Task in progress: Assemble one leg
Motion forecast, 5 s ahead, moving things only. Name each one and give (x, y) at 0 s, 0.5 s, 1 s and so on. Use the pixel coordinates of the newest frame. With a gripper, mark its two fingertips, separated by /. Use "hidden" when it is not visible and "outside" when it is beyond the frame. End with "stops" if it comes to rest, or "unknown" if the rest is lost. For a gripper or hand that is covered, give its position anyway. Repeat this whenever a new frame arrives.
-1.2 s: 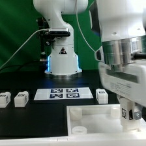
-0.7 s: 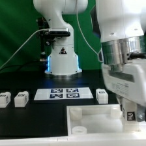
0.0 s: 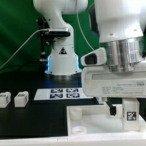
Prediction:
gripper: (116, 115)/(145, 116) (126, 115)/outside (127, 115)/(138, 118) (137, 116)/(140, 121) (127, 113)/outside (121, 116)/outside (119, 115)/outside (125, 116)/(138, 118) (128, 115)/(136, 120) (131, 114)/(132, 120) (131, 112)/(133, 123)

